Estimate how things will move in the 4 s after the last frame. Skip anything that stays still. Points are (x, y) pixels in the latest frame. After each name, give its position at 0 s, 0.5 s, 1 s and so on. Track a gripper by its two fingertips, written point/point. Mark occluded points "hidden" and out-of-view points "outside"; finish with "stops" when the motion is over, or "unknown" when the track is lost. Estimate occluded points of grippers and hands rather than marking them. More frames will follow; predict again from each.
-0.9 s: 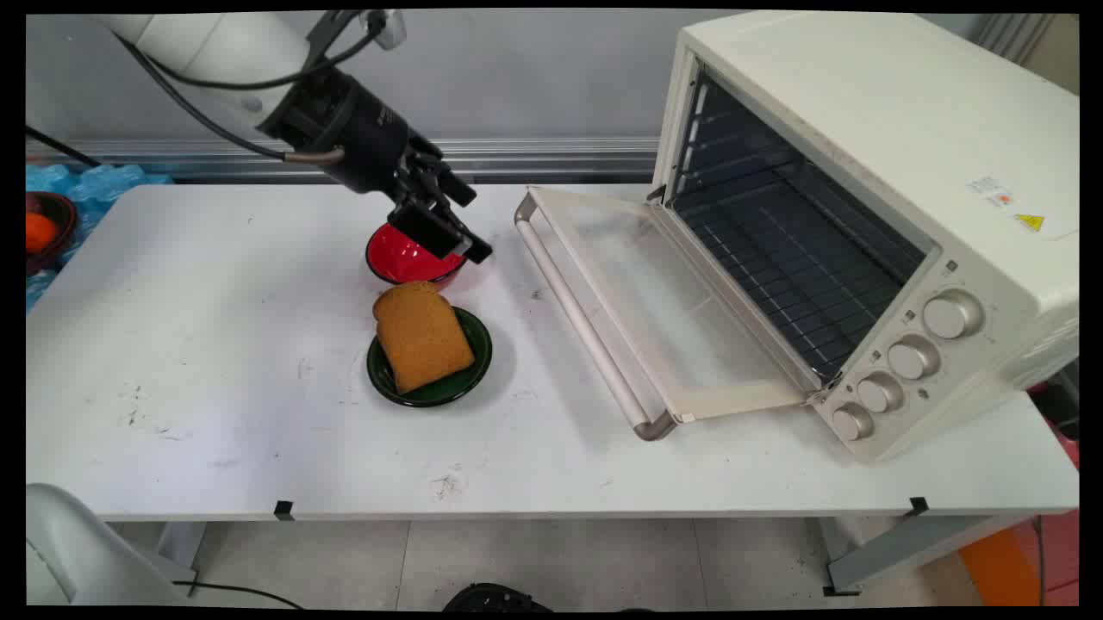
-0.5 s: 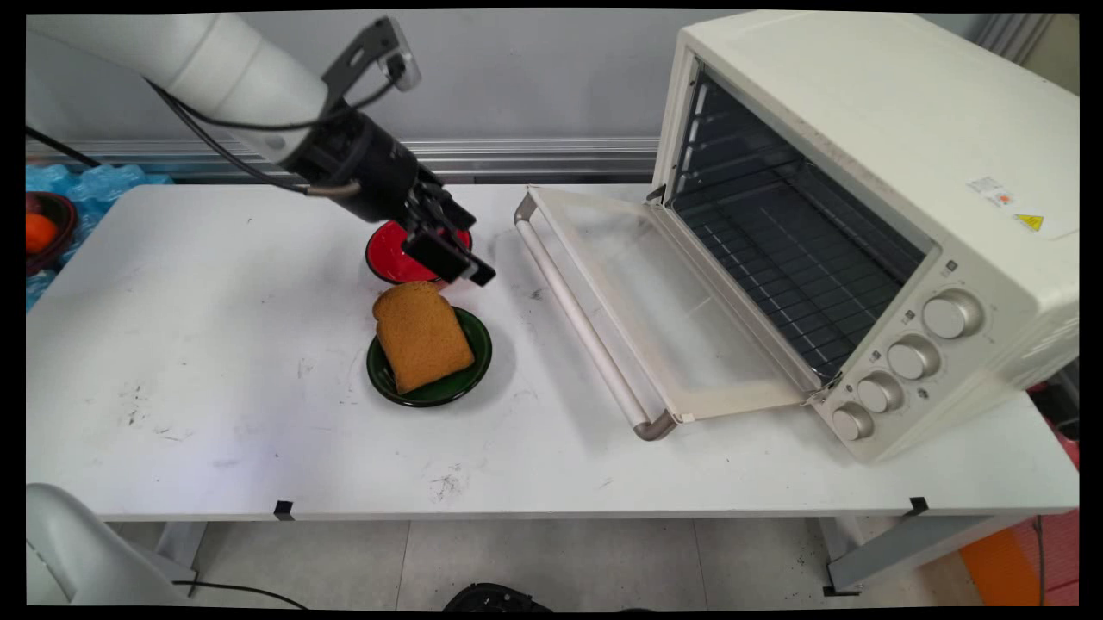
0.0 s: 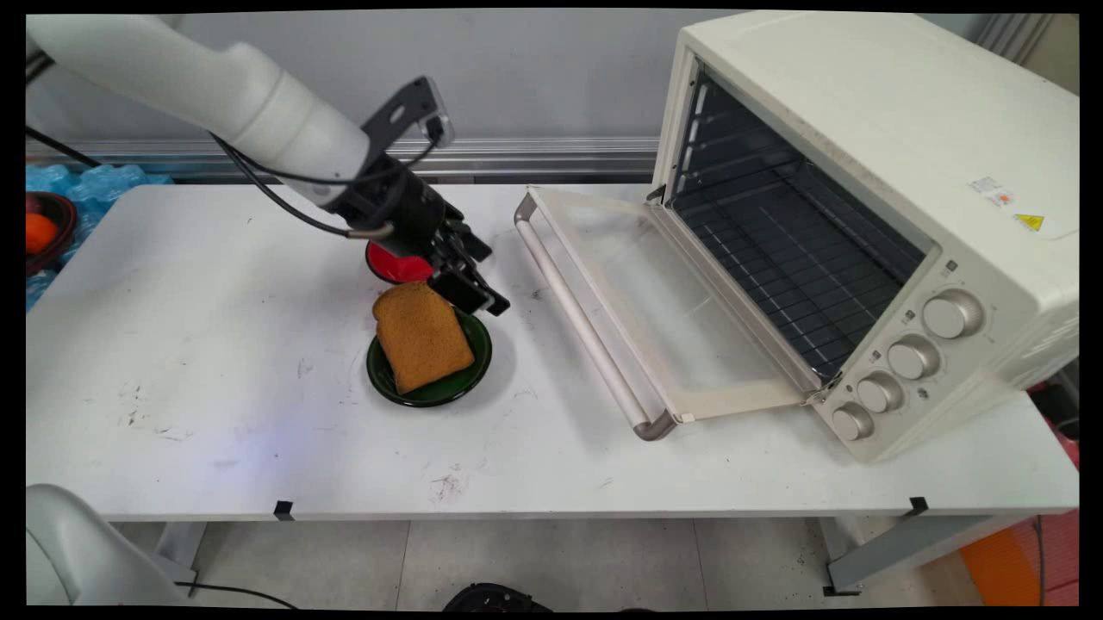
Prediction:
oven door with glass window: (651, 313) (651, 313) (651, 313) (651, 313) (652, 312) (659, 305) (680, 288) (729, 256) (765, 232)
robot gripper: (503, 308)/(486, 253) (521, 328)/(505, 274) (541, 337)/(526, 288) (557, 327)/(546, 303) (569, 321)/(561, 308) (579, 311)/(574, 300) (600, 278)/(595, 268) (641, 231)/(637, 222) (670, 196)/(667, 188)

